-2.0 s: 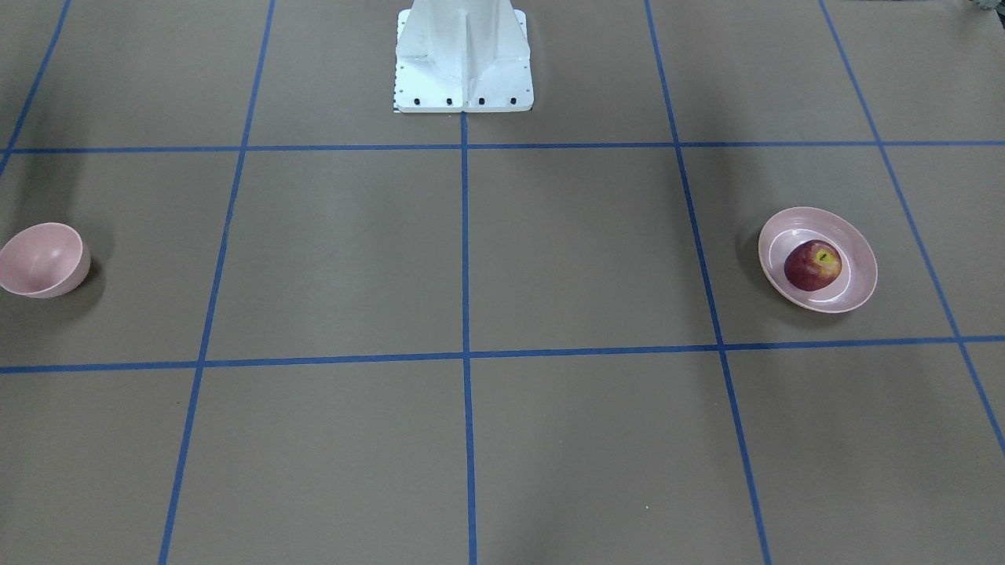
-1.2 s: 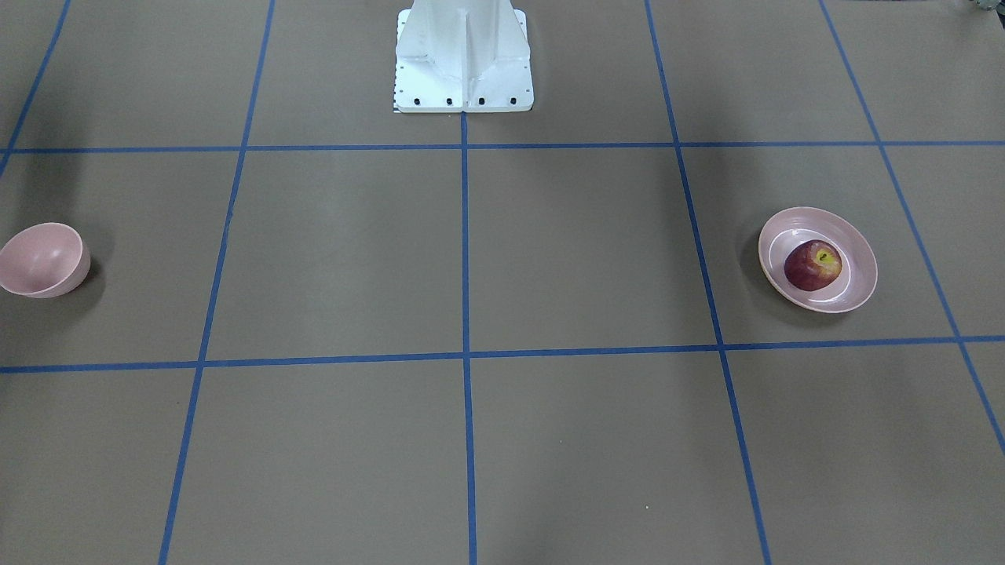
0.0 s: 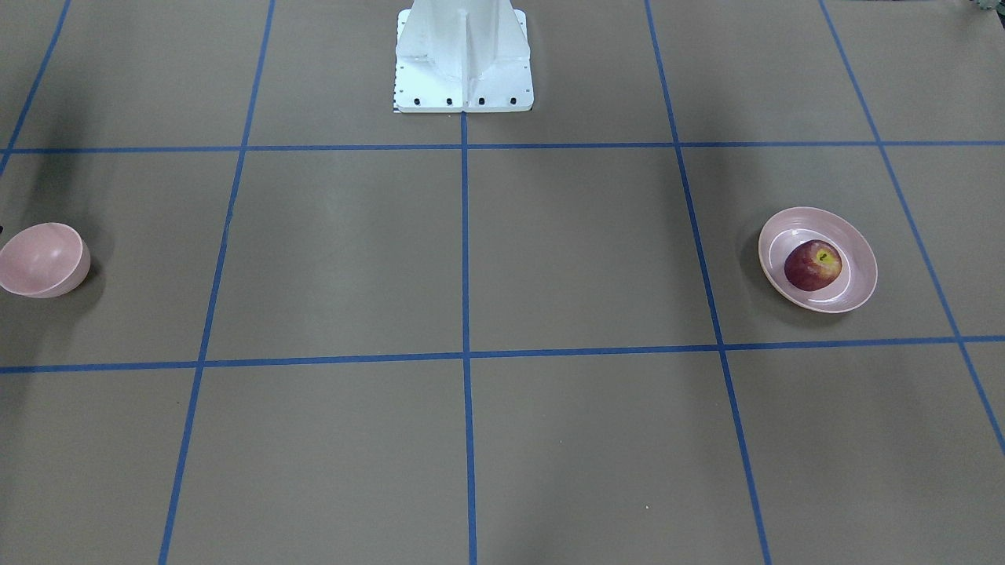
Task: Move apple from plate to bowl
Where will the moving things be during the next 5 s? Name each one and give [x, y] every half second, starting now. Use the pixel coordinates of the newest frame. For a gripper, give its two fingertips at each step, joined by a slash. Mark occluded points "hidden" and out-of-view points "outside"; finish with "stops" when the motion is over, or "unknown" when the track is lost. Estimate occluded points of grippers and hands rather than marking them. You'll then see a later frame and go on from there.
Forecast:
small pink bowl: [44, 261] [44, 261] [49, 255] [56, 248] [164, 246] [293, 245] [423, 245] [442, 248] [456, 251] [470, 254] [470, 254]
robot's right gripper: [6, 251]/outside [29, 266]/outside [34, 268]/[2, 274] [25, 270]/[23, 270] [73, 274]/[71, 275] [233, 280]/[230, 280] [389, 253]/[387, 253] [432, 250]/[430, 250] [440, 257]/[438, 257] [457, 259]/[427, 259] [399, 280]/[336, 280]

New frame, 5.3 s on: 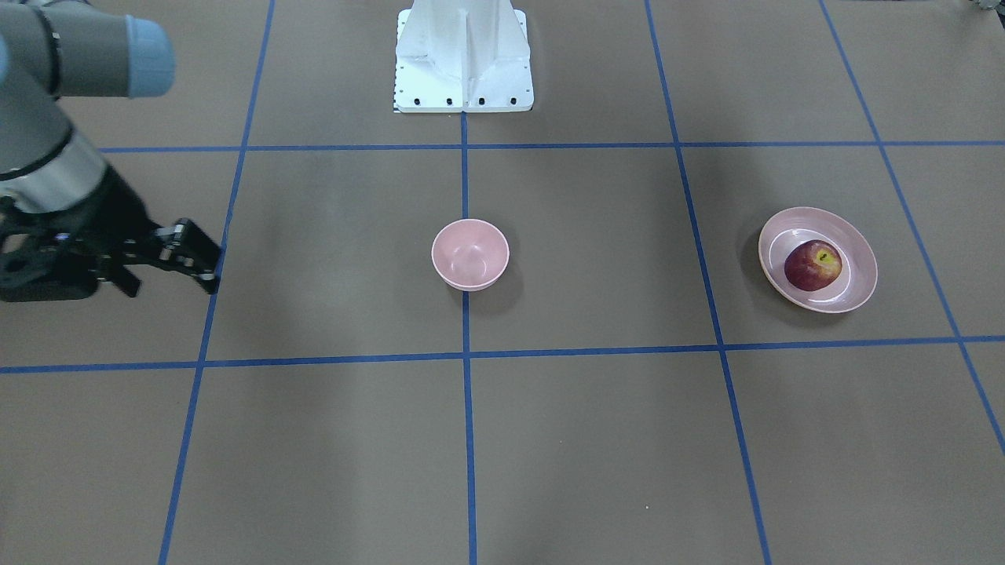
red apple: [812, 265] [812, 265] [812, 265] [812, 265] [811, 267] [809, 268] [809, 268] [809, 268] [798, 266] [752, 257] [706, 248]
robot's left gripper: outside [976, 226]/[913, 211] [893, 244]/[833, 230] [865, 261]/[809, 246] [854, 280]/[801, 264] [835, 285]/[783, 270] [836, 283]/[784, 269] [837, 278]/[785, 264] [827, 275]/[783, 263] [815, 255]/[771, 239] [760, 248]/[715, 234]
robot's right gripper: [228, 300]/[157, 305] outside outside outside outside outside outside stops

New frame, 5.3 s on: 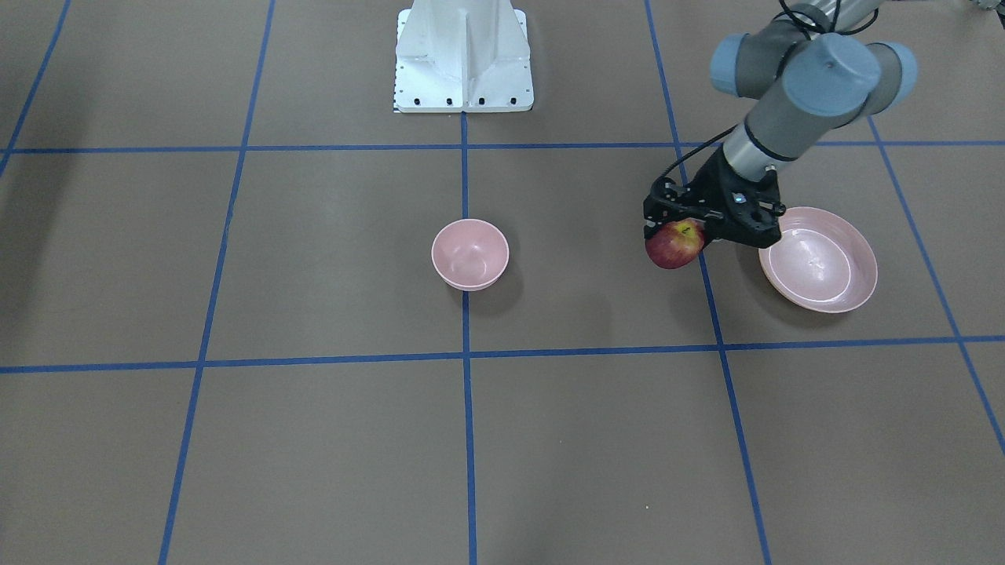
red apple: [675, 242] [576, 245] [476, 248] [468, 255] stops
robot's left gripper: [695, 249]/[649, 238] [578, 227]/[528, 222] [500, 248]/[451, 248] [492, 258]/[445, 257] [491, 257]/[440, 256] [506, 254]/[449, 249] [646, 253]/[587, 238] [906, 255]/[841, 231] outside outside outside

